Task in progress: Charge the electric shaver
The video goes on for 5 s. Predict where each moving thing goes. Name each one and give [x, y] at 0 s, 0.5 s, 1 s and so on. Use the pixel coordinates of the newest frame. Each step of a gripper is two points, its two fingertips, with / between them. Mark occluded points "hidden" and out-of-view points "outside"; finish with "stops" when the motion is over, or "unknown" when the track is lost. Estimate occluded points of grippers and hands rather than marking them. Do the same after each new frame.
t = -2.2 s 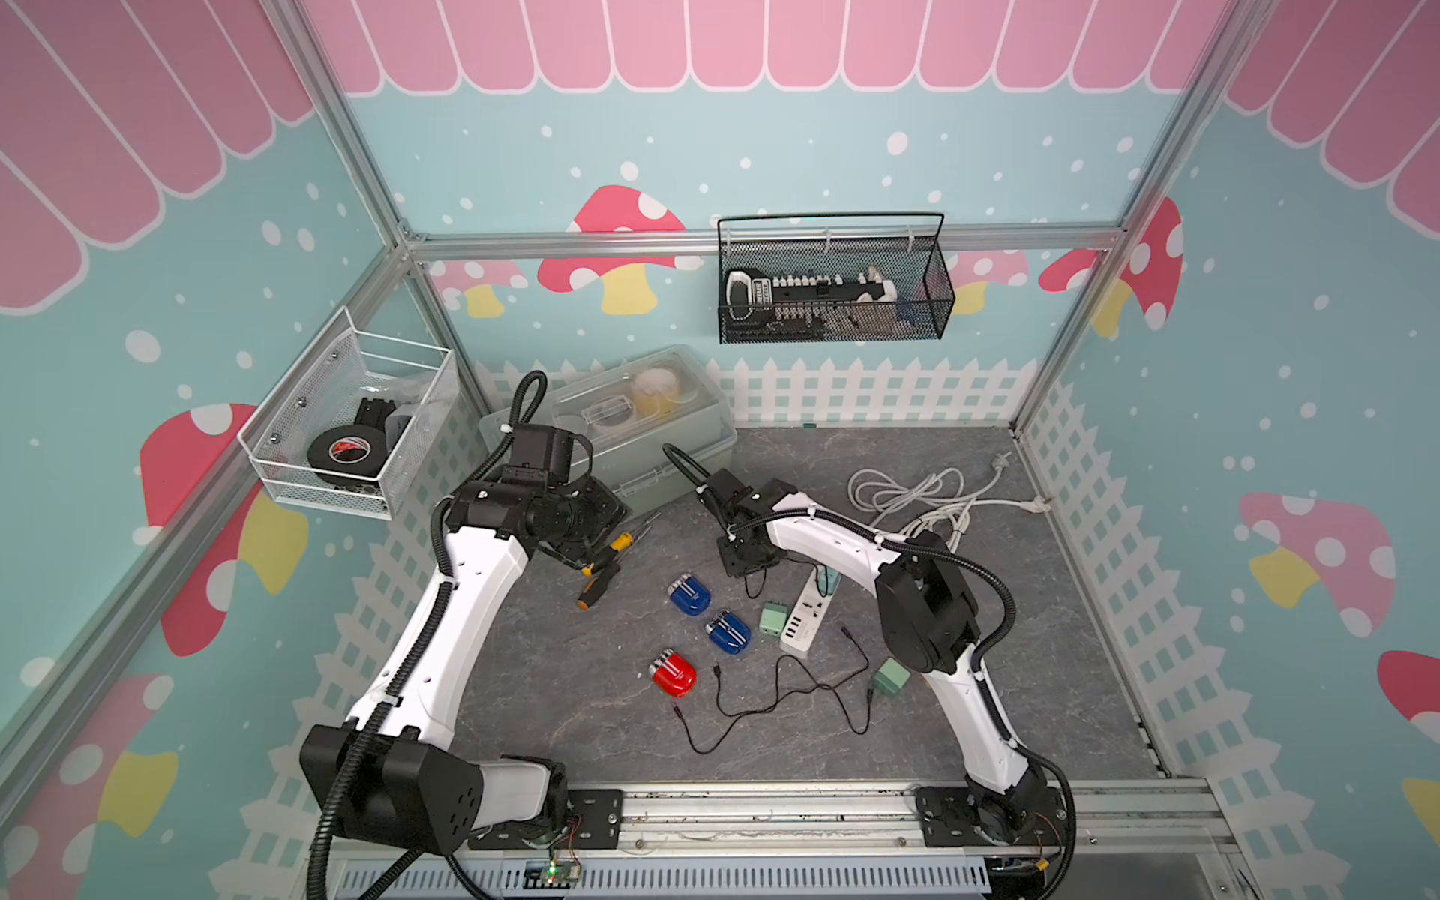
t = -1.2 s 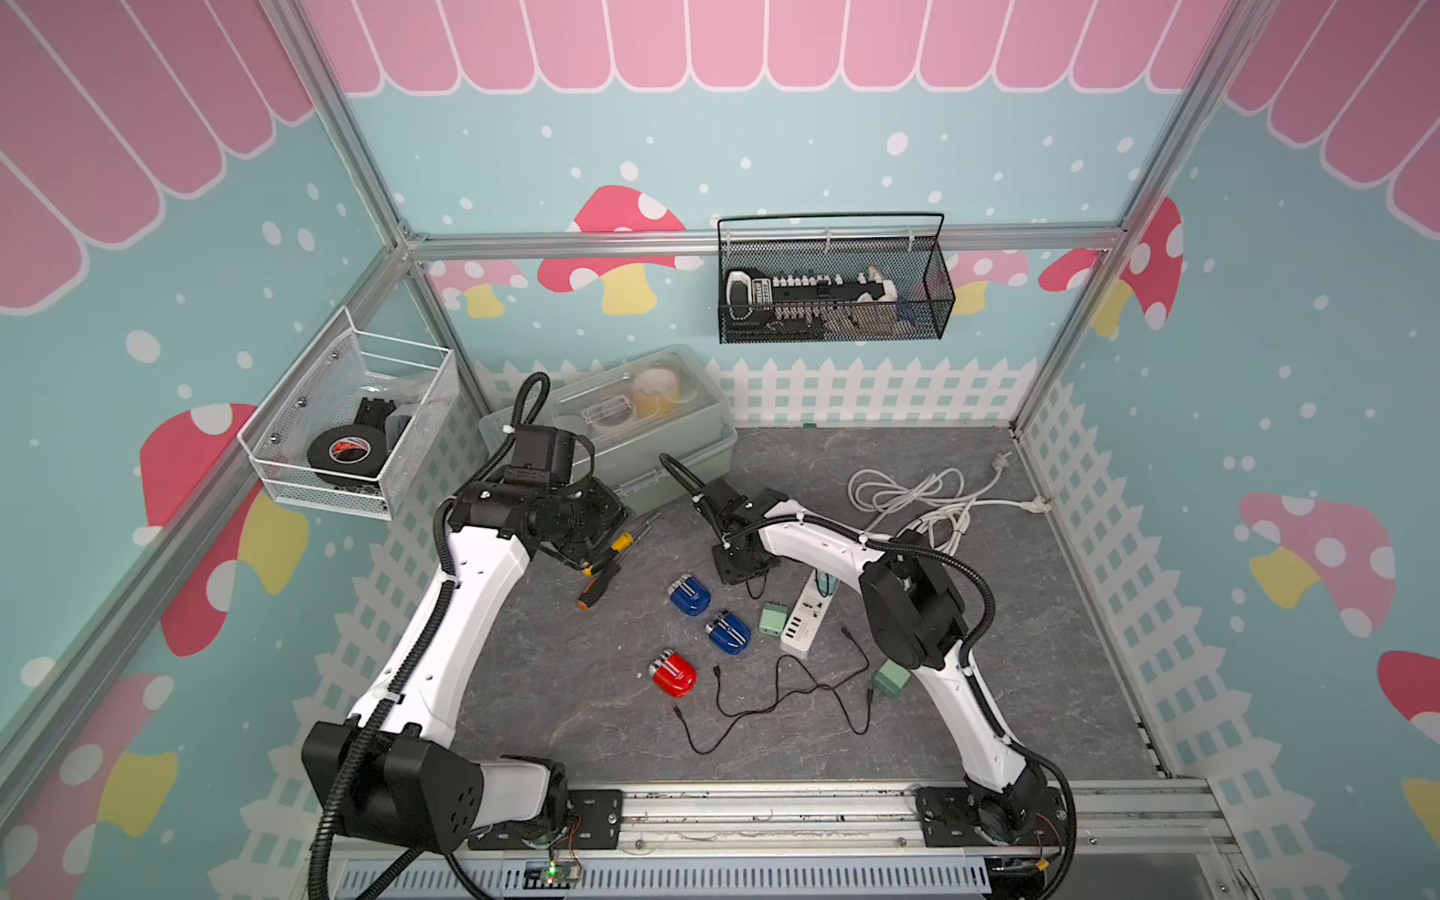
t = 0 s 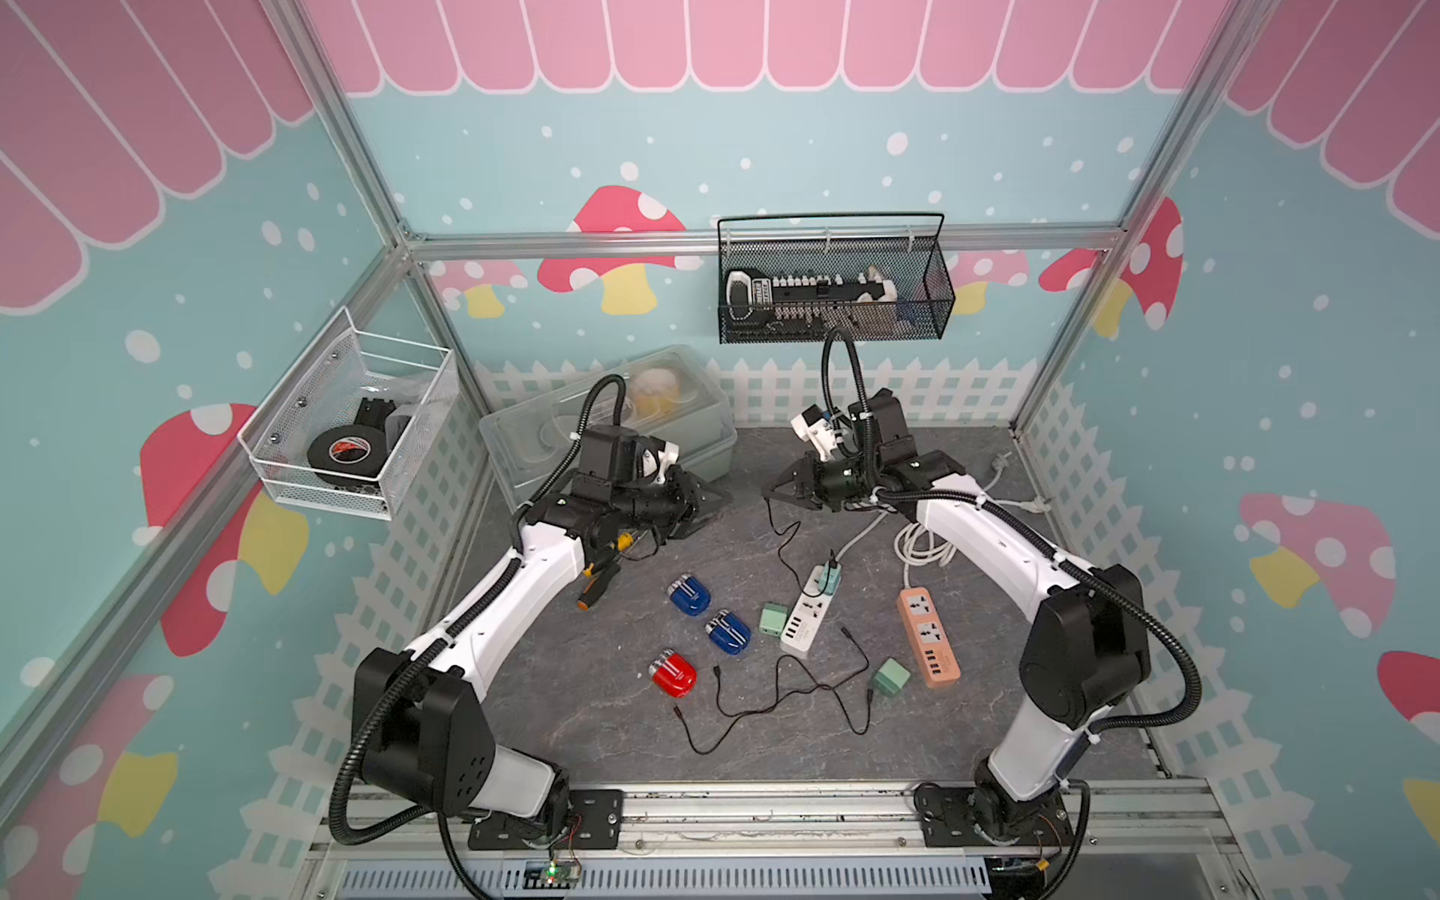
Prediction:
robot's left gripper: [723, 510]/[731, 499] [768, 506]/[773, 499] [778, 506]/[780, 505] [773, 487]/[773, 487] [775, 477]/[775, 477] [776, 479]/[776, 479] [749, 482]/[757, 464] [750, 493]/[757, 480] [753, 490]/[753, 490] [749, 480]/[749, 479] [754, 461]/[754, 461]
robot's right gripper: [763, 491]/[763, 491] [761, 478]/[762, 478] [761, 484]/[761, 484] [778, 476]/[784, 492] [777, 486]/[784, 496] [765, 497]/[768, 501] [767, 510]/[767, 510] [768, 515]/[768, 515] [768, 517]/[768, 517] [766, 482]/[769, 498] [760, 460]/[759, 473]

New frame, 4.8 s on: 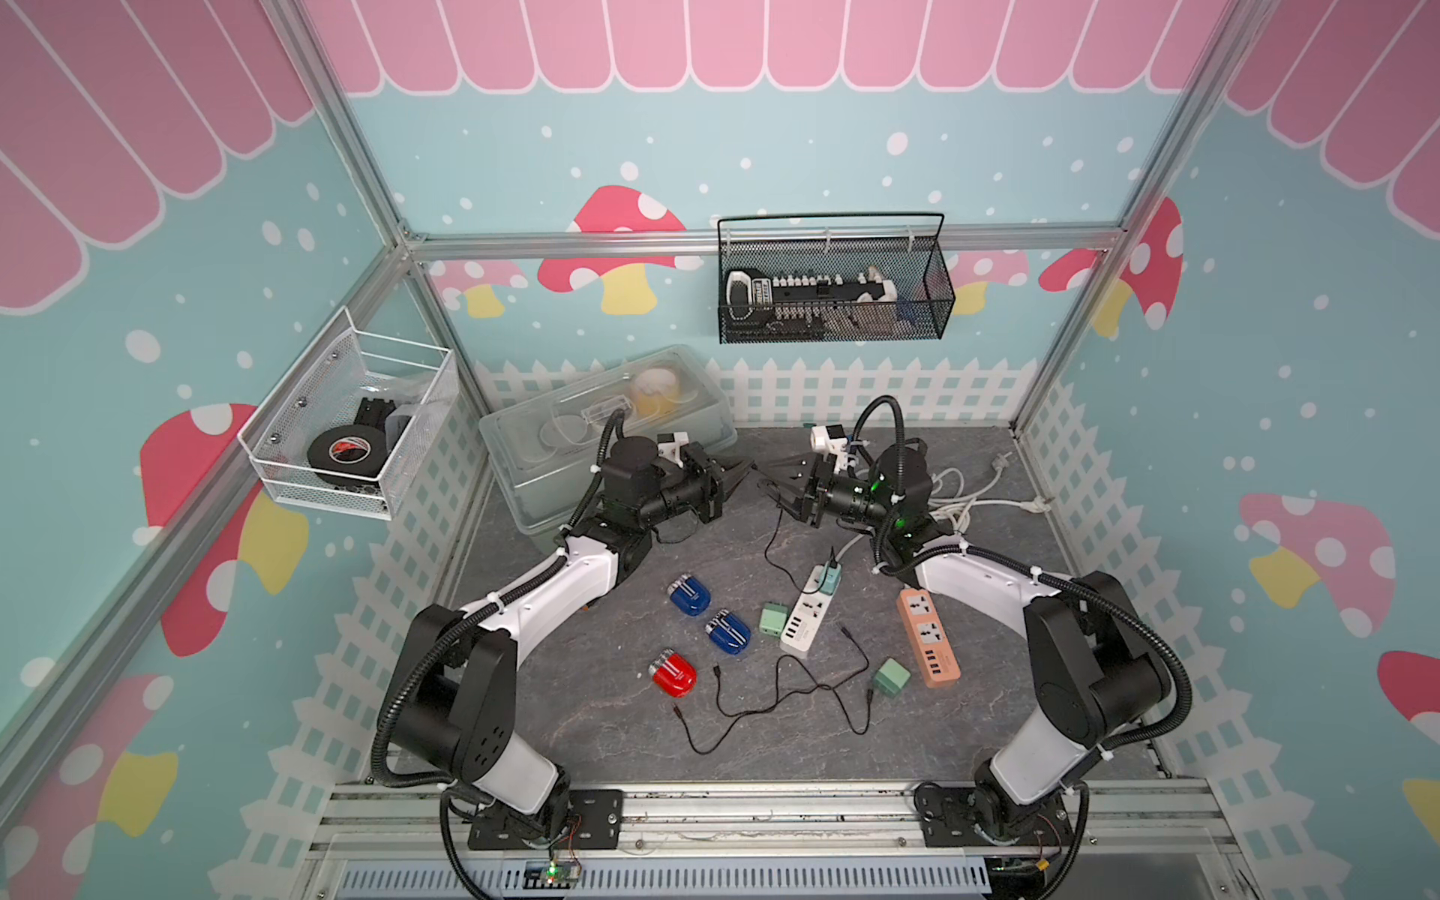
black charging cable: [776, 551] [778, 549] [777, 554] [778, 558] [778, 560] [778, 560] [778, 560] [779, 561] [789, 571] [800, 581] [801, 583]
robot's left gripper: [752, 462]/[752, 461] [753, 463]/[753, 462] [752, 462]/[752, 461] [742, 481]/[744, 473] [742, 481]/[743, 475] [744, 478]/[744, 477] [748, 476]/[748, 475] [745, 483]/[746, 479] [686, 557]/[700, 531] [681, 602]/[713, 567] [673, 616]/[706, 586]
robot's right gripper: [760, 465]/[759, 481] [760, 458]/[759, 464] [754, 465]/[753, 469] [751, 480]/[751, 481] [748, 482]/[748, 483] [748, 484]/[748, 485] [749, 479]/[748, 482] [749, 483]/[749, 484] [758, 531]/[758, 531] [755, 553]/[756, 553] [756, 553]/[756, 553]

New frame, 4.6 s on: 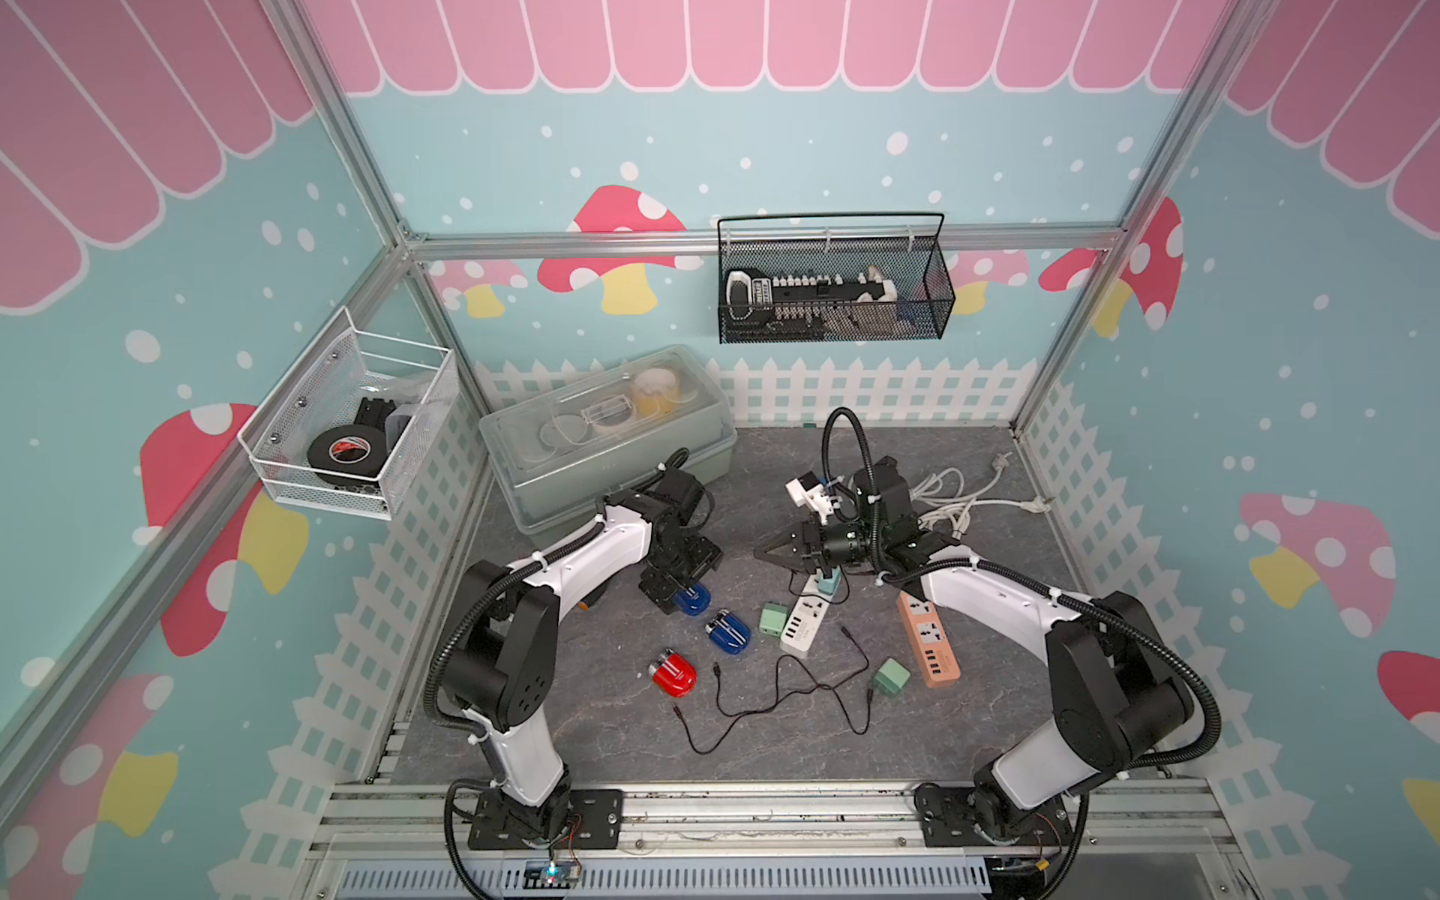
blue electric shaver: [688, 594] [688, 596] [688, 597] [689, 595] [693, 575] [697, 555] stops
robot's left gripper: [680, 605]/[713, 570] [672, 616]/[705, 587] [676, 610]/[700, 588] [680, 605]/[701, 584] [693, 573]/[709, 546] stops
robot's right gripper: [756, 553]/[756, 553] [756, 553]/[756, 553] [756, 552]/[756, 552] [758, 560]/[758, 561] [739, 554]/[739, 554] [726, 560]/[727, 561] stops

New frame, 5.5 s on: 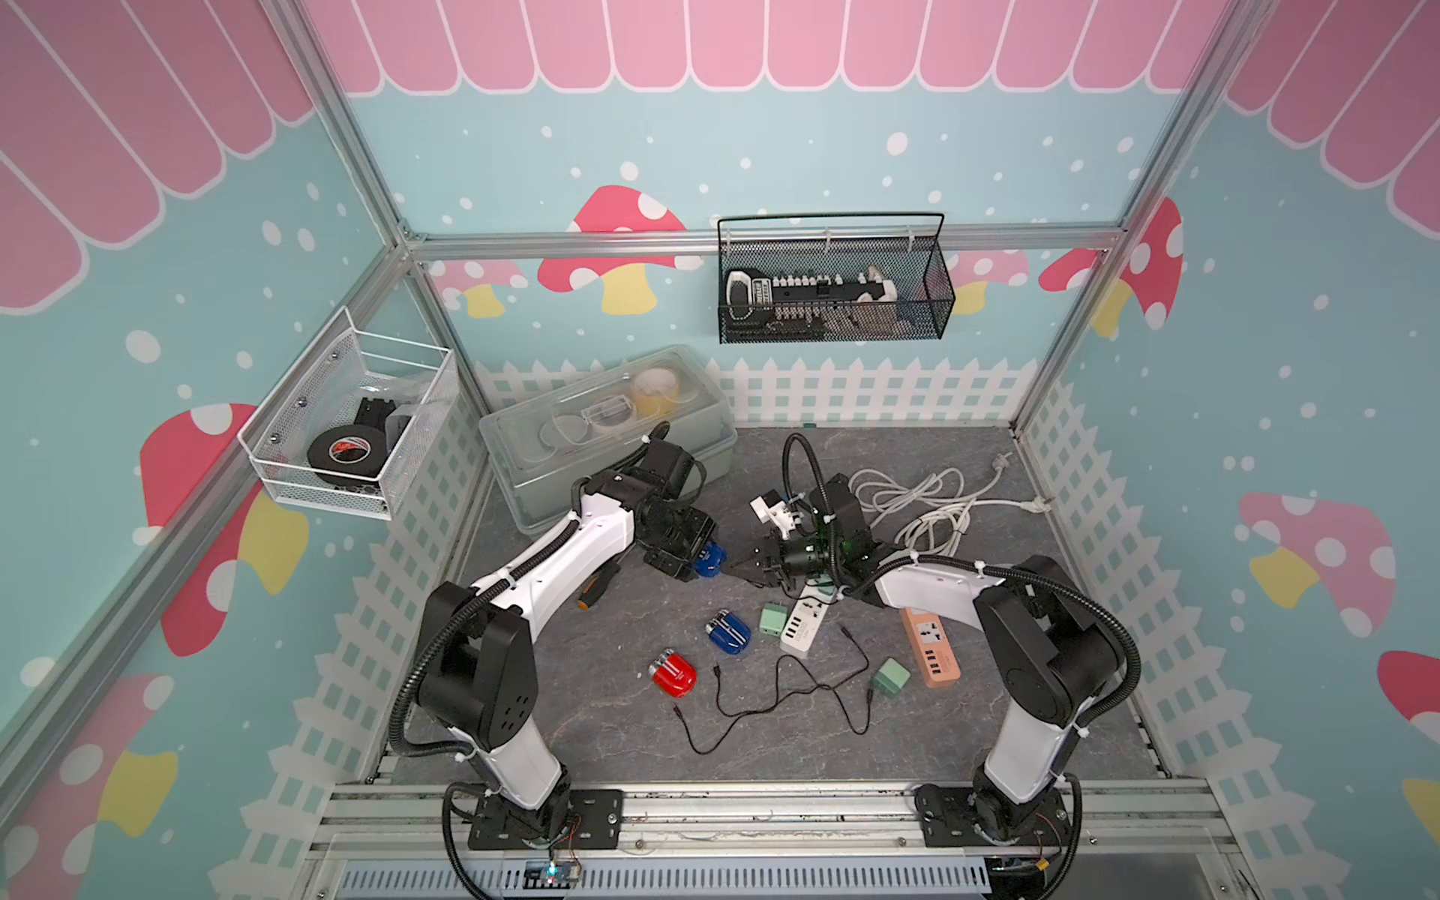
robot's right gripper: [722, 568]/[722, 569] [721, 562]/[721, 562] [725, 567]/[725, 567] [727, 560]/[728, 560] [730, 557]/[730, 558] [739, 567]/[740, 568] [744, 569]/[744, 569] [745, 570]/[745, 570] [742, 563]/[742, 564] [746, 570]/[746, 570] [756, 586]/[756, 586]

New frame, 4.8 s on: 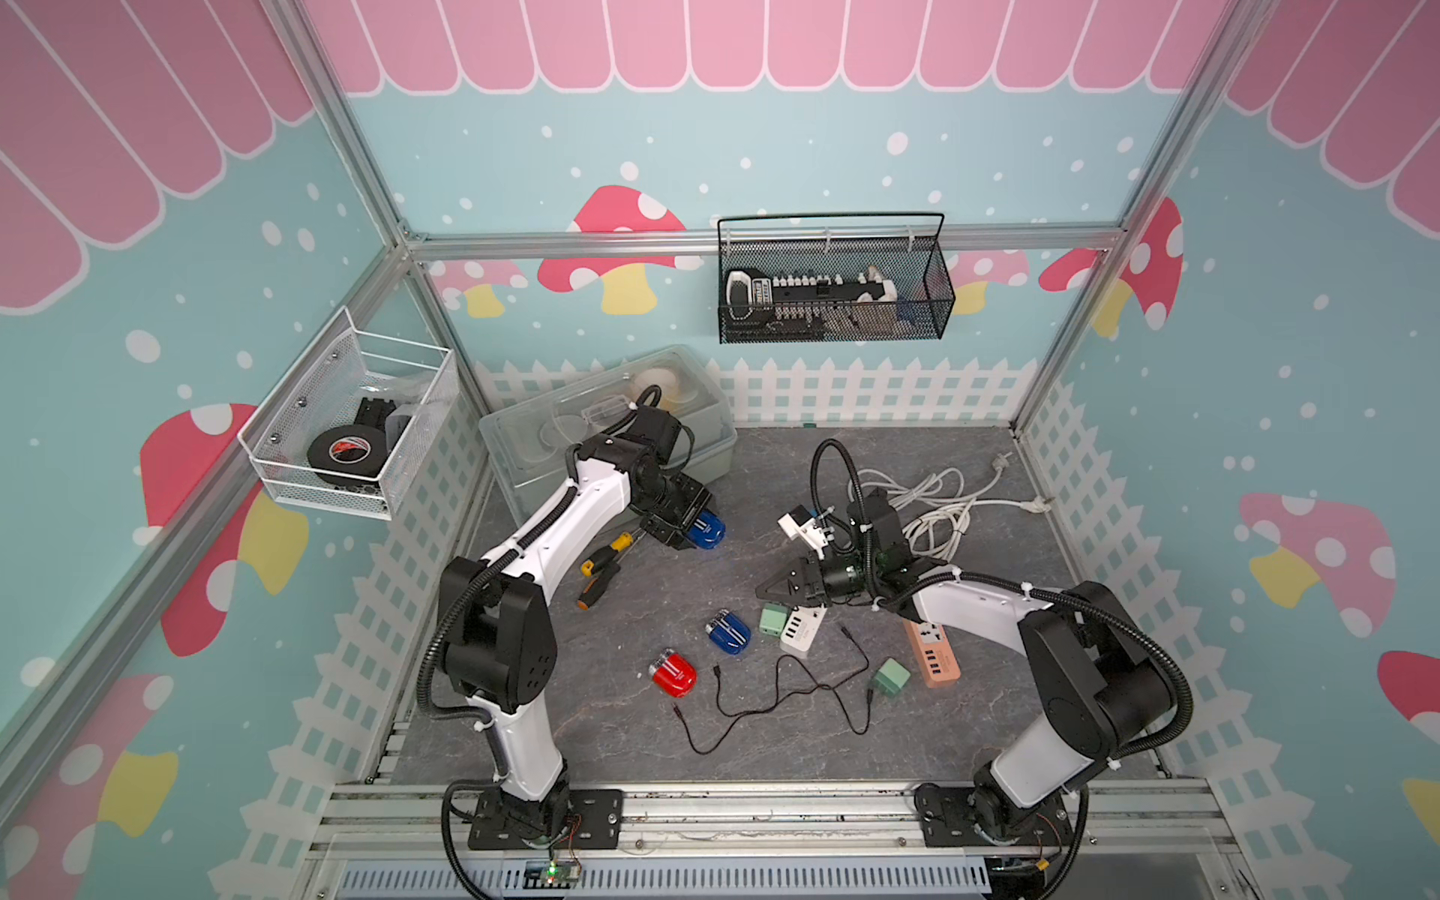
blue electric shaver: [704, 529] [714, 534] [722, 540] [724, 540] [727, 540] [727, 542] [724, 542] [720, 538] [724, 538] [729, 541] [725, 553]
robot's left gripper: [698, 542]/[715, 516] [714, 550]/[733, 525] [717, 551]/[735, 526] [719, 553]/[738, 528] stops
robot's right gripper: [757, 592]/[757, 593] [747, 562]/[747, 562] [744, 559]/[744, 560] [743, 557]/[744, 557] [745, 555]/[745, 555] [747, 556]/[747, 556] [744, 556]/[744, 556] [738, 551]/[738, 551] [740, 550]/[740, 550] [741, 545]/[746, 553] [775, 533]/[783, 543]

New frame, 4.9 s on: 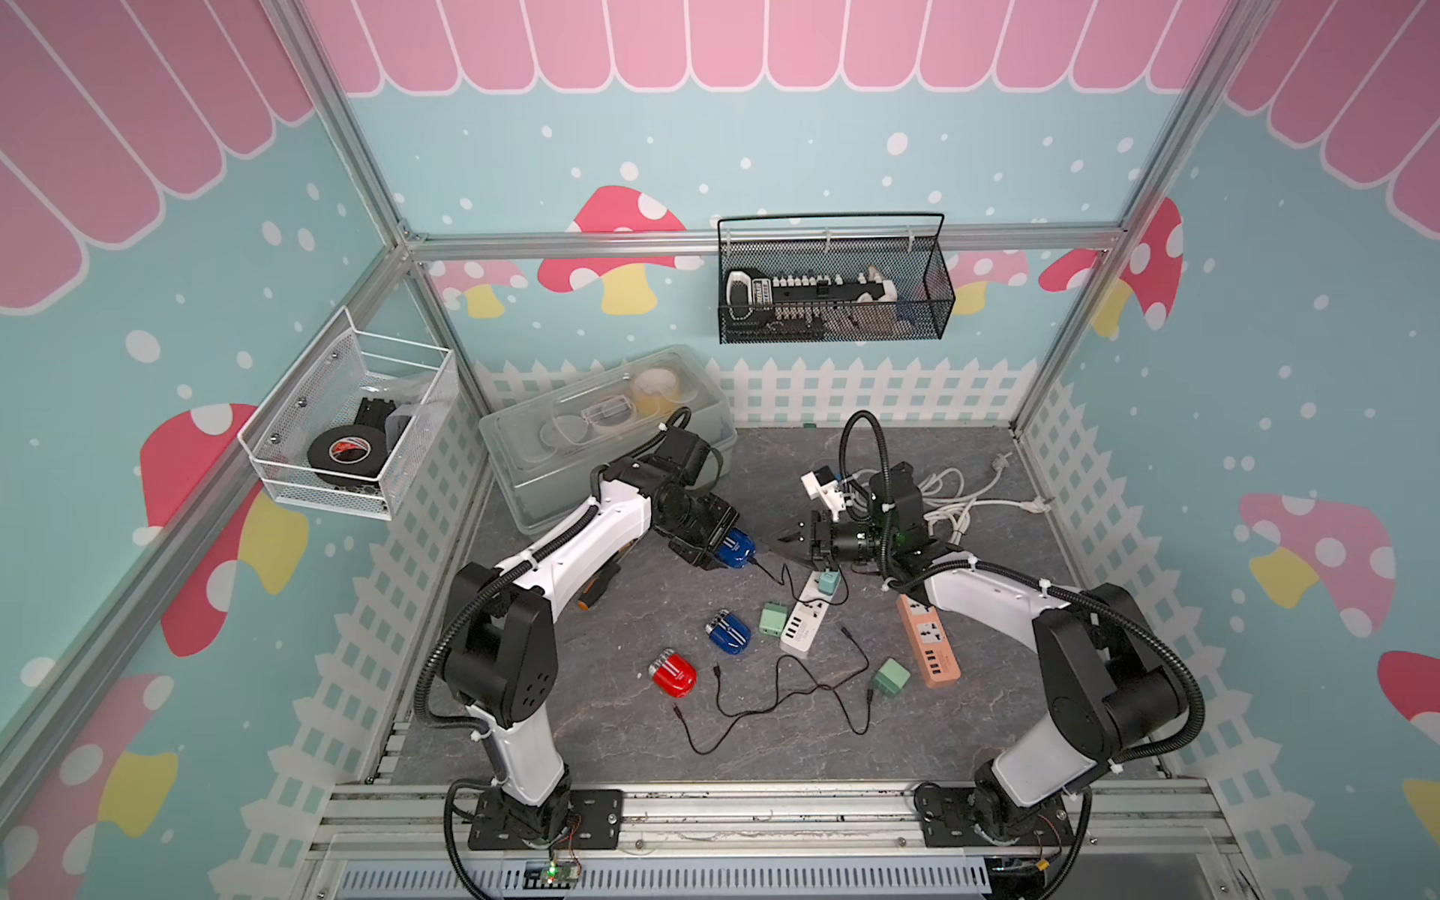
blue electric shaver: [734, 547] [700, 569] stops
black charging cable: [814, 675] [814, 675] [814, 675] [814, 675] [814, 675] [814, 675] [813, 675] [806, 651] [793, 605] [785, 558] [787, 533]
robot's left gripper: [728, 561]/[745, 535] [694, 582]/[706, 556] [696, 573]/[704, 547] [694, 577]/[708, 536] [688, 564]/[711, 520] [659, 577]/[683, 533] [658, 580]/[682, 537] [657, 582]/[681, 540] [679, 538]/[706, 499] [751, 496]/[761, 448] [836, 490]/[830, 440]
robot's right gripper: [763, 537]/[770, 547] [807, 502]/[821, 509] [832, 534]/[851, 542] [873, 584]/[893, 587] [852, 636]/[870, 632] [837, 640]/[853, 635] [839, 635]/[850, 631] [844, 626]/[845, 626] [845, 555]/[847, 555] [843, 453]/[843, 454] [842, 448]/[842, 449]

